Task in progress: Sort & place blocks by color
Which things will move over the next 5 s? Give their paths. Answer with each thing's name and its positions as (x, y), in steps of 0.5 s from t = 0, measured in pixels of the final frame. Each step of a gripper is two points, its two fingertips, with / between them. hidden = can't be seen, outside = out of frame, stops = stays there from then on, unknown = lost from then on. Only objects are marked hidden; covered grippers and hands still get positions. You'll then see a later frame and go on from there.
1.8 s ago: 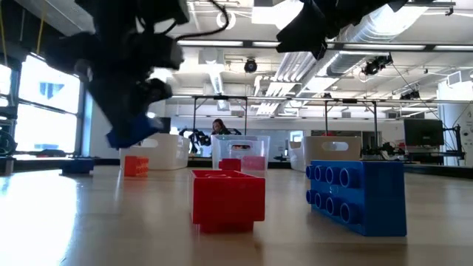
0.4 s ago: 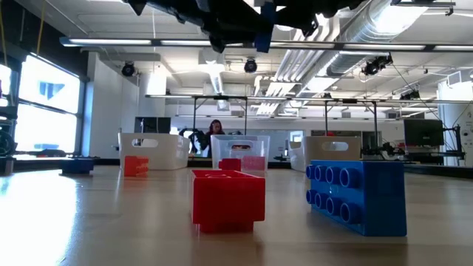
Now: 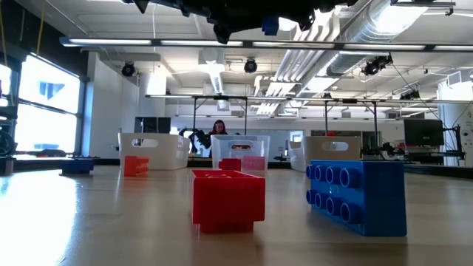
blue block: (271, 14) (271, 15) (271, 19) (284, 54) (304, 90) (315, 105) (320, 132) (326, 143) hidden hidden hidden
robot's left gripper: (276, 18)/(278, 11) (275, 23)/(278, 14) (273, 26)/(278, 16) (261, 51)/(269, 42) (249, 73)/(256, 68) (235, 92)/(240, 87) (214, 104)/(216, 100) (201, 105)/(199, 99) (150, 118)/(135, 115) (91, 124)/(44, 117) (32, 122)/outside
robot's right gripper: outside/(266, 10) outside/(266, 2) (269, 1)/(267, 9) (278, 43)/(278, 48) (295, 85)/(298, 86) (306, 101)/(311, 100) (310, 128)/(314, 127) (312, 141)/(318, 140) (311, 142)/(321, 140) (305, 124)/(315, 124) (297, 115)/(308, 115)

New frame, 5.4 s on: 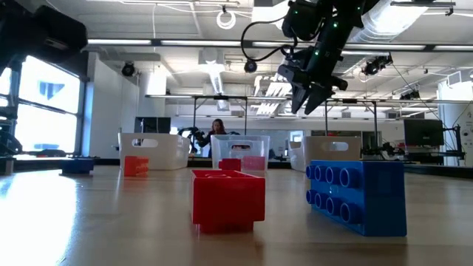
red block: hidden hidden hidden hidden hidden hidden (201, 139) (211, 130) (224, 118) (237, 107) (236, 127)
robot's left gripper: outside outside outside outside outside (122, 169)/(104, 172) (190, 154)/(181, 157) (239, 118)/(235, 121) (241, 111)/(242, 114) (236, 113)/(238, 114) (235, 134)/(236, 134)
robot's right gripper: (294, 113)/(305, 114) (289, 111)/(301, 113) (289, 111)/(301, 113) (290, 112)/(301, 113) (294, 99)/(304, 102) (323, 93)/(331, 95) (346, 96)/(352, 97) (383, 93)/(383, 95) (425, 80)/(414, 88) (454, 63)/(433, 78) outside/(463, 68)

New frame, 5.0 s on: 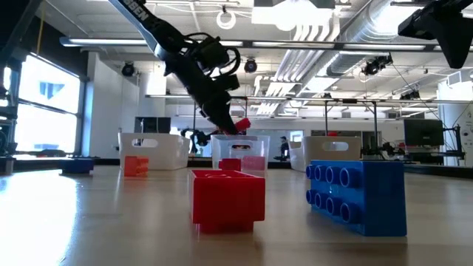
red block: (236, 127) (236, 134) (231, 160) (228, 164) stops
orange block: hidden hidden hidden hidden hidden hidden hidden hidden hidden (434, 151) (372, 129)
robot's left gripper: (235, 134)/(236, 134) (232, 141)/(234, 142) (232, 141)/(234, 142) (233, 126)/(237, 125) (231, 84)/(234, 81) (225, 62)/(227, 55) (221, 64)/(222, 57) (220, 65)/(221, 58) (220, 66)/(220, 60) (220, 65)/(219, 60) (218, 68)/(217, 66)
robot's right gripper: outside/(463, 68) outside outside outside outside outside outside outside outside outside/(461, 159) (366, 131)/(360, 126)

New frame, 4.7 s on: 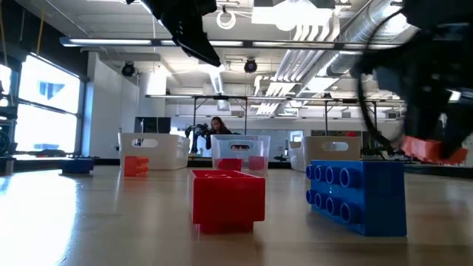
orange block: (434, 151) (341, 117) (306, 85) (275, 53) (247, 24) (243, 13) (241, 10) (239, 14) (216, 46) (193, 77) (175, 104)
robot's left gripper: (220, 66)/(219, 62) (215, 70)/(216, 69) (218, 68)/(217, 66) (230, 56)/(230, 53) (236, 47)/(237, 42) (248, 25)/(250, 16) (248, 26)/(249, 21) (248, 26)/(248, 23) (224, 61)/(224, 61) (190, 92)/(191, 93) (166, 113)/(169, 113)
robot's right gripper: (438, 155)/(424, 148) (337, 119)/(333, 115) (278, 72)/(278, 71) (255, 38)/(256, 39) (246, 21)/(247, 23) (242, 9)/(243, 12) (241, 4)/(242, 7) (241, 4)/(242, 8) (245, 18)/(249, 28) (268, 55)/(272, 65) (268, 81)/(267, 89)

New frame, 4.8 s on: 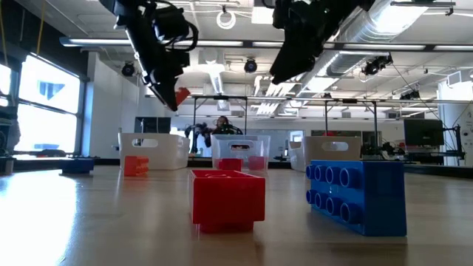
orange block: (177, 98) (170, 115) (163, 131) hidden hidden hidden hidden hidden hidden hidden hidden
red block: (230, 168) (230, 168) (230, 168) (230, 168) (230, 168) (230, 168) (229, 167) (225, 164) (220, 146) (220, 122) (239, 114)
robot's left gripper: (172, 109)/(175, 110) (158, 125)/(163, 126) (153, 139)/(158, 140) (151, 150)/(156, 151) (149, 150)/(157, 151) (158, 135)/(166, 133) (161, 118)/(169, 114) (161, 118)/(168, 115) (161, 114)/(166, 111) (157, 100)/(159, 96) (147, 96)/(146, 89)
robot's right gripper: (272, 74)/(273, 83) (256, 89)/(256, 95) (241, 72)/(236, 79) (243, 106)/(226, 106) (241, 140)/(217, 128) (243, 157)/(216, 142) (243, 186)/(217, 170) (233, 176)/(226, 172) (217, 150)/(214, 147) (222, 126)/(221, 124) (240, 118)/(240, 117)

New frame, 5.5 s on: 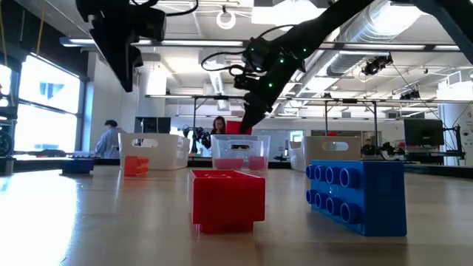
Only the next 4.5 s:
red block: (239, 128) (241, 137) (249, 163) stops
robot's left gripper: (130, 91)/(125, 83) (104, 82)/(95, 71) (52, 65)/(35, 46) outside outside outside outside outside outside (35, 111)/(31, 112)
robot's right gripper: (240, 132)/(241, 131) (242, 141)/(244, 140) (244, 140)/(248, 139) (240, 115)/(245, 115) (233, 76)/(237, 79) (230, 67)/(234, 69) (229, 64)/(233, 67) (232, 66)/(235, 69) (254, 65)/(253, 70) (276, 35)/(268, 51)

